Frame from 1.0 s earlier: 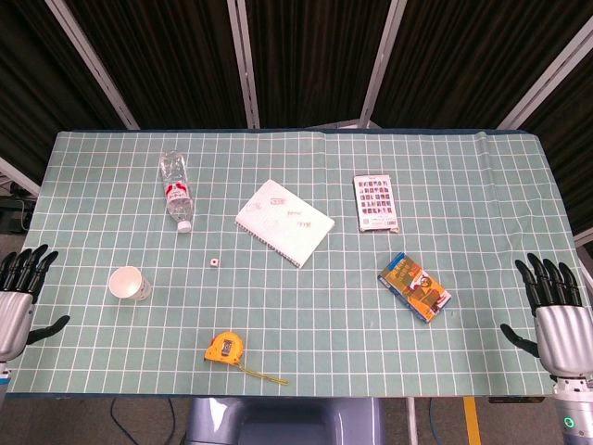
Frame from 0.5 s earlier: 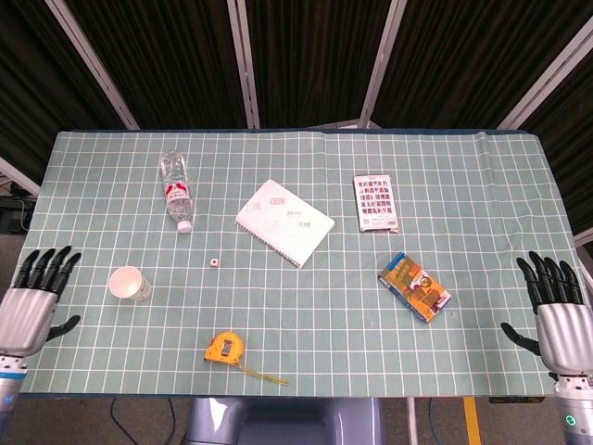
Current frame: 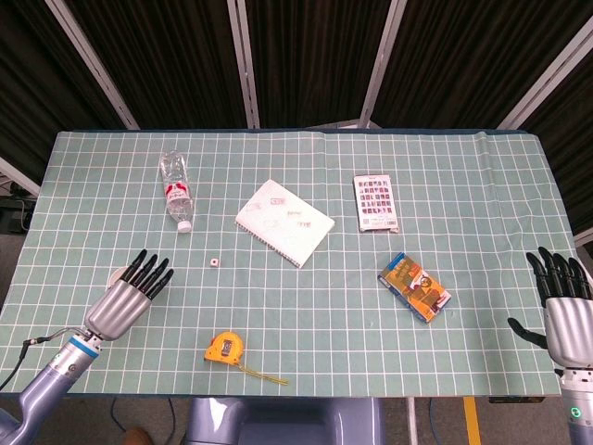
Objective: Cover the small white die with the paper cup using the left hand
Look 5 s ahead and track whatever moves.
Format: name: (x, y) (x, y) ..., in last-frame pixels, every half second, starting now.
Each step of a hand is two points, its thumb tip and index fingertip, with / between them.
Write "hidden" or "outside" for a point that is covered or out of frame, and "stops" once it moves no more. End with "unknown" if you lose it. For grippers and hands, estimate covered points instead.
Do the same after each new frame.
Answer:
white paper cup: (130, 284) (130, 284) (129, 283) (151, 278) (168, 275) (168, 270) (168, 268) (166, 270) (164, 270) (177, 258) (197, 243)
left robot hand: (148, 299)/(172, 271) (145, 297)/(166, 271) (141, 295)/(151, 277) (147, 292)/(149, 267) (165, 289)/(166, 255) (165, 281)/(175, 246) (170, 279)/(189, 248) (173, 281)/(195, 257) (173, 280)/(189, 256) (184, 270)/(186, 243) (199, 247)/(189, 223)

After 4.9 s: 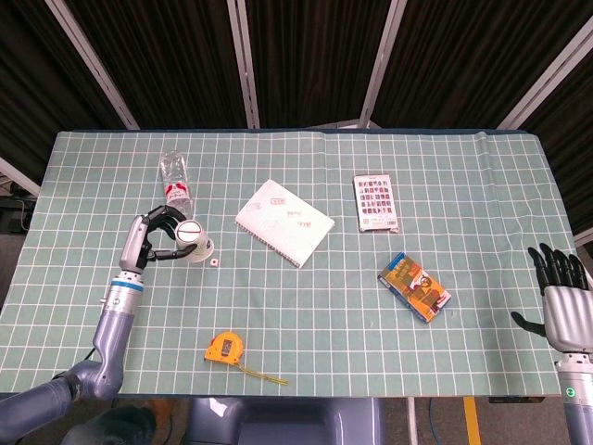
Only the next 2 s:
white paper cup: (194, 241) (209, 248) (216, 254) stops
left robot hand: (196, 246)/(186, 222) (211, 251)/(201, 228) (217, 259)/(211, 232) (209, 260)/(191, 204) (156, 273)/(142, 210)

